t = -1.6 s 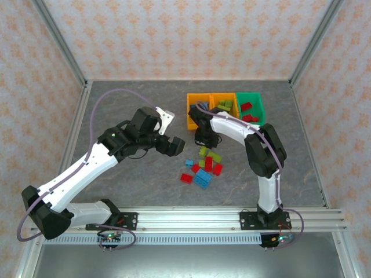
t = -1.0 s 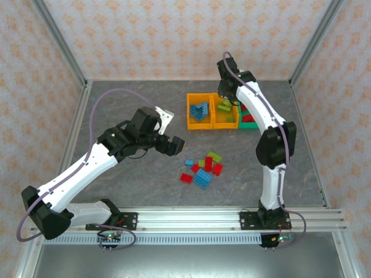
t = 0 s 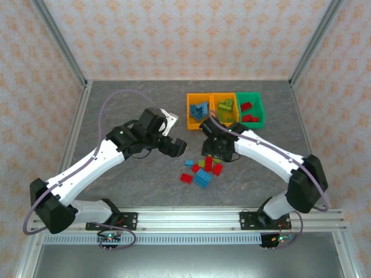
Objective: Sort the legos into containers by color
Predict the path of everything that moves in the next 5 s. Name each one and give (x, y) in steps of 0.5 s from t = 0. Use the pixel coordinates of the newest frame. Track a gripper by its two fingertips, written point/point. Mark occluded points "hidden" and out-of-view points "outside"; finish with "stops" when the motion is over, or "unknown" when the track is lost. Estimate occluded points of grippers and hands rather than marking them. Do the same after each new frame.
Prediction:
long red lego brick: (208, 164) (207, 164) (208, 162) (237, 123) (245, 114) (248, 111) stops
small blue lego brick: (189, 163) (189, 163) (189, 163) (189, 163) (189, 163) hidden (189, 163) (187, 162) hidden hidden (193, 106)
robot's left gripper: (164, 135)/(183, 145) (166, 134)/(185, 145) (165, 134)/(183, 145) (164, 133)/(182, 144) (157, 136)/(177, 147) (166, 150)/(184, 158) (178, 159)/(194, 163) (183, 163)/(190, 165) (189, 140)/(195, 141) (192, 99)/(202, 100) (180, 93)/(193, 94)
robot's right gripper: (208, 152)/(222, 155) (204, 161)/(216, 162) (204, 161)/(211, 161) (232, 121)/(238, 123) (248, 97)/(259, 101) (246, 120)/(259, 130) (249, 135)/(263, 146) (249, 136)/(263, 147) (243, 142)/(257, 153) (244, 137)/(257, 148) (229, 147)/(246, 157)

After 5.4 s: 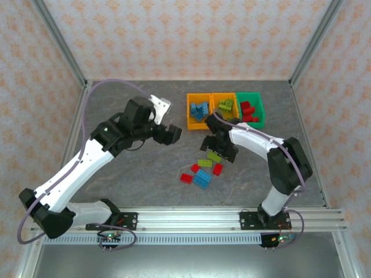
long green lego brick: (214, 156) (215, 155) (215, 153) (216, 152) hidden (222, 108) stops
red lego brick: (217, 169) (217, 169) (217, 169) (217, 169) (217, 169) (217, 169) (217, 169) (217, 170) (217, 170) hidden (248, 108)
robot's left gripper: (161, 119)/(179, 129) (154, 130)/(171, 145) (157, 132)/(173, 146) (157, 135)/(174, 149) (164, 138)/(178, 155) (165, 137)/(181, 152) (169, 137)/(184, 152) (173, 139)/(187, 154) (173, 139)/(187, 154) (169, 138)/(184, 153) (162, 138)/(178, 153)
robot's right gripper: (207, 151)/(226, 159) (208, 155)/(219, 159) (209, 151)/(228, 156) (211, 153)/(223, 154) (220, 116)/(230, 121) (217, 99)/(233, 107) (210, 149)/(228, 155) (211, 167)/(224, 171) (218, 165)/(225, 167) (246, 118)/(251, 122) (245, 99)/(257, 108)

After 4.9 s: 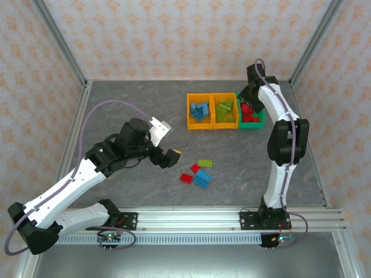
long green lego brick: (205, 163) (205, 163) hidden hidden hidden hidden hidden (224, 86) (221, 113) stops
robot's left gripper: (163, 138)/(179, 153) (177, 148)/(191, 164) (195, 151)/(207, 166) (197, 158)/(205, 168) (198, 158)/(205, 168) (202, 161)/(205, 167) (203, 157)/(206, 161) (218, 103)/(223, 106) (218, 100)/(226, 100) (204, 91)/(218, 93) (154, 110)/(172, 122)
robot's right gripper: (244, 100)/(255, 108) (253, 116)/(266, 129) (258, 125)/(273, 138) (258, 126)/(274, 140) (258, 126)/(274, 140) (257, 127)/(273, 141) (245, 143)/(261, 157) (245, 140)/(260, 155) (247, 135)/(261, 150) (236, 145)/(252, 157) (191, 165)/(210, 163)

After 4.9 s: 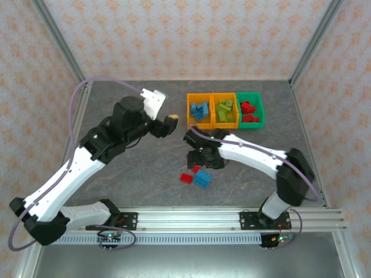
small red lego brick: (195, 168) (195, 168) (195, 168) hidden hidden hidden hidden (252, 102) (252, 102) hidden hidden
red lego brick: (186, 178) (186, 178) (186, 178) (186, 178) (186, 178) (186, 178) (186, 179) (187, 179) (187, 180) (200, 136) hidden
robot's left gripper: (158, 105)/(175, 116) (146, 133)/(160, 150) (150, 141)/(161, 159) (151, 141)/(162, 159) (153, 138)/(167, 154) (156, 146)/(171, 159) (176, 167)/(180, 184) (187, 174)/(183, 187) (188, 177)/(186, 182) (195, 125)/(197, 130) (205, 119)/(206, 124)
robot's right gripper: (194, 165)/(215, 164) (189, 169)/(203, 165) (193, 169)/(201, 167) (208, 145)/(213, 146) (250, 101)/(256, 106) (248, 107)/(260, 117) (252, 119)/(265, 130) (253, 123)/(267, 134) (253, 125)/(267, 137) (227, 122)/(238, 133) (208, 121)/(217, 130)

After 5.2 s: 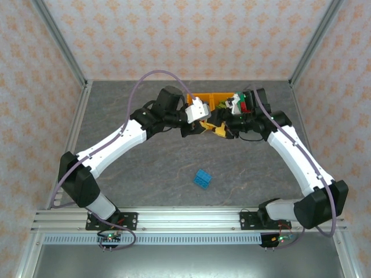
red lego brick: hidden hidden (238, 109) (249, 99) (245, 101) (243, 103) (243, 103) (243, 103) hidden hidden (243, 103)
long blue lego brick: (203, 176) (203, 176) (203, 176) (203, 176) (203, 176) (204, 176) (205, 175) (206, 164) (203, 112) stops
robot's left gripper: (206, 120)/(207, 125) (207, 121)/(208, 128) (193, 119)/(201, 140) (175, 124)/(188, 143) (161, 124)/(177, 143) (156, 134)/(171, 153) (154, 138)/(169, 157) (154, 139)/(168, 158) (151, 138)/(166, 156) (140, 135)/(159, 150) (131, 137)/(154, 141)
robot's right gripper: (205, 122)/(213, 130) (205, 123)/(208, 126) (252, 106)/(254, 109) (253, 94)/(259, 103) (223, 137)/(236, 144) (197, 175)/(217, 182) (195, 174)/(212, 182) (203, 171)/(215, 177) (199, 106)/(209, 113) (195, 101)/(210, 109) (194, 155)/(216, 154)

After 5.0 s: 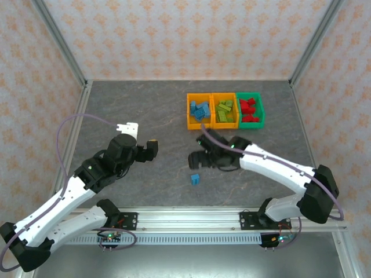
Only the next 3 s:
blue lego brick: (195, 180) hidden hidden hidden (194, 118) stops
robot's left gripper: (130, 138)/(153, 141) (131, 153)/(153, 155) (130, 157)/(152, 159) (132, 155)/(154, 155) (114, 142)/(138, 140) (102, 138)/(124, 136) (111, 133)/(131, 132)
robot's right gripper: (194, 162)/(215, 159) (188, 181)/(203, 176) (197, 167)/(203, 166) (200, 114)/(206, 115) (200, 112)/(214, 114) (266, 132)/(285, 142) (257, 128)/(276, 135)

